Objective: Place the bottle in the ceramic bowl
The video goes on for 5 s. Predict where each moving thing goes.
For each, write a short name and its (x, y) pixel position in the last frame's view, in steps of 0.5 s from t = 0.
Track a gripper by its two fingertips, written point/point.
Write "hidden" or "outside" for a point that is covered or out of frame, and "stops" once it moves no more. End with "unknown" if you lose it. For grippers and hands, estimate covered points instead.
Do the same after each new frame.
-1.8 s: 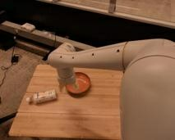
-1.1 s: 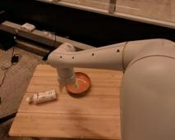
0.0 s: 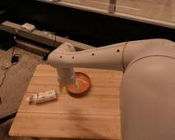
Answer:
robot's right gripper: (61, 92)/(78, 90) (59, 93)/(74, 84) (59, 93)/(70, 81) (57, 92)/(66, 79) (55, 94)/(63, 80) (55, 96)/(60, 81) (55, 95)/(58, 80) (55, 94)/(58, 80) (53, 96)/(54, 82) (47, 96)/(46, 83) (43, 96)/(41, 83)

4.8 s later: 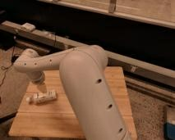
plastic bottle with white label: (43, 97) (43, 97) (43, 97) (43, 97) (43, 97) (44, 97) (47, 93) (54, 84) (62, 82) (70, 81) (75, 80)
robot's right gripper: (45, 95)/(43, 83) (42, 97)/(40, 85) (42, 100)/(40, 88) (42, 104)/(41, 92) (42, 105)/(40, 93) (42, 103)/(42, 98) (45, 96)/(45, 95) (52, 88)/(52, 87) (64, 85)/(64, 84) (69, 85)/(70, 83) (71, 88)/(74, 77)

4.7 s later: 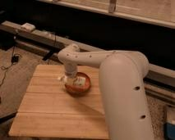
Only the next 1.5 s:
plastic bottle with white label: (73, 81) (76, 79) (76, 83) (76, 81)
robot's right gripper: (71, 86)/(72, 81) (72, 88)/(75, 75) (73, 87)/(77, 73) (73, 87)/(77, 73)

